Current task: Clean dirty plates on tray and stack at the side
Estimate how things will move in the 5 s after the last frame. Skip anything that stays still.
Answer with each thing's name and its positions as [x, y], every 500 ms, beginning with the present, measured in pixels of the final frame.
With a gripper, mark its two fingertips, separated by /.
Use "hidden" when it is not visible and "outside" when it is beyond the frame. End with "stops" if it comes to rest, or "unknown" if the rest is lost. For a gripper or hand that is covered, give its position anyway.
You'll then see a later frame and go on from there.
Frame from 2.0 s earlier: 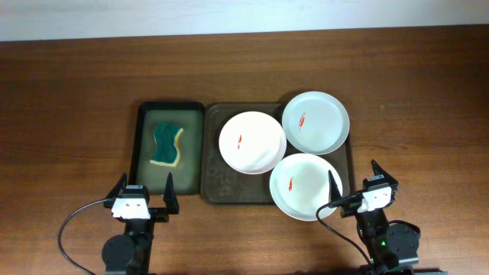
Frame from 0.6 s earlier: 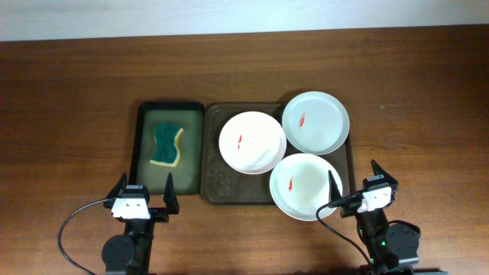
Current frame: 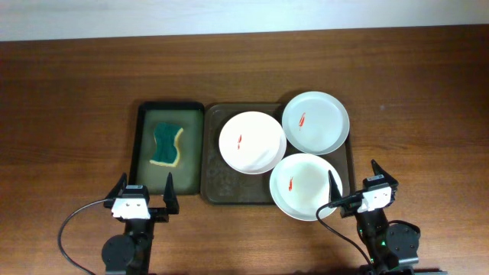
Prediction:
robot's left gripper: [127, 174]/[169, 174] [127, 174]/[169, 174] [140, 169]/[181, 176] [99, 130]/[159, 148] [89, 119]/[149, 130] [92, 136]/[142, 125] [118, 130]/[147, 123] [121, 126]/[145, 121] [128, 134]/[151, 130] [129, 137]/[155, 133] [129, 137]/[155, 132]
robot's right gripper: [331, 171]/[371, 161] [331, 171]/[371, 161] [331, 171]/[371, 161] [327, 170]/[365, 159] [328, 172]/[365, 162] [327, 128]/[367, 129] [309, 121]/[329, 122] [281, 140]/[296, 141] [280, 146]/[290, 147] [280, 149]/[288, 149] [280, 146]/[285, 146]

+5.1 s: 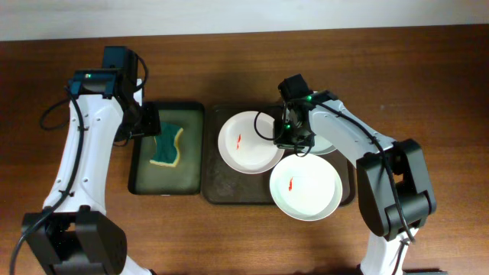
green and yellow sponge: [167, 144] [167, 144] [167, 144] [167, 145] [167, 145] [162, 132] [149, 96] [146, 86] [144, 84] [161, 98] [186, 112]
robot's left gripper: [129, 137]/[155, 132] [129, 135]/[155, 131] [135, 139]/[165, 135] [147, 145]/[175, 142] [157, 147]/[178, 145] [168, 148]/[170, 148] [151, 107]/[151, 107] [145, 91]/[145, 91] [143, 89]/[143, 89] [166, 106]/[166, 106] [193, 104]/[193, 104]

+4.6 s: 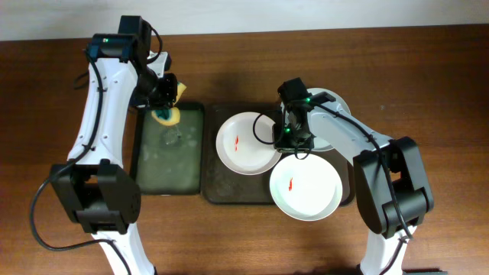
green and yellow sponge: [168, 105] [193, 114] [216, 123] [221, 130] [227, 136] [230, 138] [230, 140] [229, 140] [231, 138] [235, 137] [250, 134]
robot's left gripper: [173, 106]/[173, 106] [201, 103]/[201, 103] [218, 124]/[218, 124] [227, 137]/[227, 137] [229, 134]/[229, 134] [231, 136]/[231, 136] [223, 136]/[238, 136] [229, 137]/[229, 137] [233, 137]/[233, 137] [236, 137]/[236, 137] [257, 137]/[257, 137]

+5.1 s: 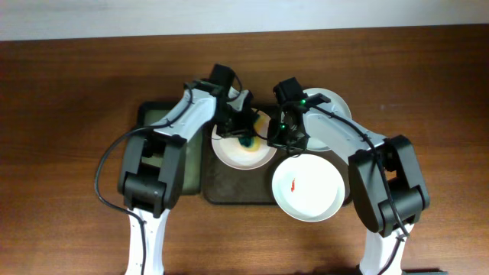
green and yellow sponge: [253, 133] [206, 90] [173, 109] [150, 121] [147, 121] [147, 120] [147, 120] [147, 120] [147, 120] [148, 117] [151, 105]
pale pink plate: [244, 139] [238, 142] [239, 127] [228, 116] [180, 115] [168, 85] [164, 77] [171, 84] [206, 91] [365, 88] [396, 132]
robot's left gripper: [256, 135]/[256, 135] [206, 93]/[206, 93] [140, 118]/[140, 118] [142, 120]/[142, 120] [136, 120]/[136, 120] [136, 119]/[136, 119] [136, 119]/[136, 119] [136, 119]/[136, 119] [136, 119]/[136, 119] [137, 118]/[137, 118] [140, 101]/[140, 101]
robot's right gripper: [276, 146]/[276, 146] [262, 148]/[275, 150] [275, 143]/[276, 143] [263, 115]/[263, 115] [214, 109]/[215, 109] [201, 72]/[201, 72] [197, 63]/[197, 63] [198, 65]/[198, 65] [232, 91]/[232, 91] [405, 98]/[405, 99] [430, 154]/[430, 154]

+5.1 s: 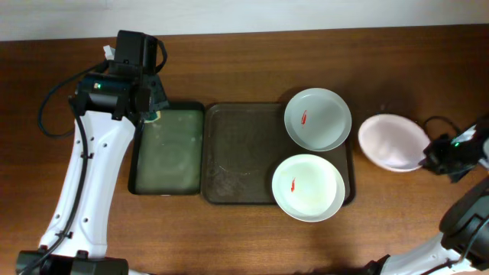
green and yellow sponge: [151, 102] [155, 103] [159, 104] [160, 105] [160, 106] [160, 107] [160, 107] [160, 106] [161, 103] [162, 102] [168, 100]
greenish white plate: [308, 188] [308, 188] [308, 188] [308, 188] [308, 188] [302, 185] [274, 168] [257, 154] [258, 155] [258, 156] [254, 157]
robot's left gripper: [141, 101]/[141, 101] [144, 101]/[144, 101] [154, 103]/[154, 103] [157, 104]/[157, 104] [157, 106]/[157, 106] [157, 107]/[157, 107] [157, 107]/[157, 107] [157, 107]/[157, 107] [157, 103]/[157, 103] [157, 104]/[157, 104] [165, 102]/[165, 102]
robot's right gripper: [420, 163]/[421, 164] [403, 150]/[419, 170] [366, 161]/[370, 164] [357, 189]/[371, 197] [339, 198]/[352, 202] [340, 200]/[340, 200] [303, 179]/[303, 179] [282, 160]/[297, 166] [297, 143]/[306, 144] [291, 160]/[291, 161] [286, 159]/[286, 159]

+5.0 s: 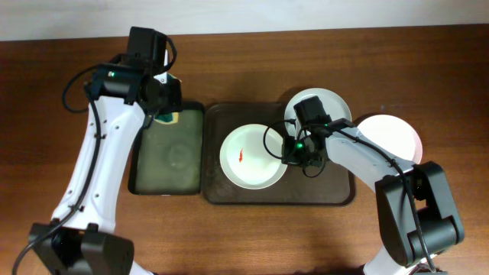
green and yellow sponge: [168, 100] [195, 121] [214, 135] [229, 144] [231, 150] [233, 154] [236, 157] [239, 158] [251, 158] [264, 158] [206, 113]
robot's left gripper: [165, 102]/[165, 102] [191, 120]/[191, 120] [222, 137]/[222, 137] [231, 142]/[231, 142] [236, 151]/[236, 151] [233, 153]/[243, 154] [239, 155]/[239, 155] [244, 157]/[244, 157] [246, 156]/[246, 156] [273, 164]/[273, 164] [210, 104]/[210, 104]

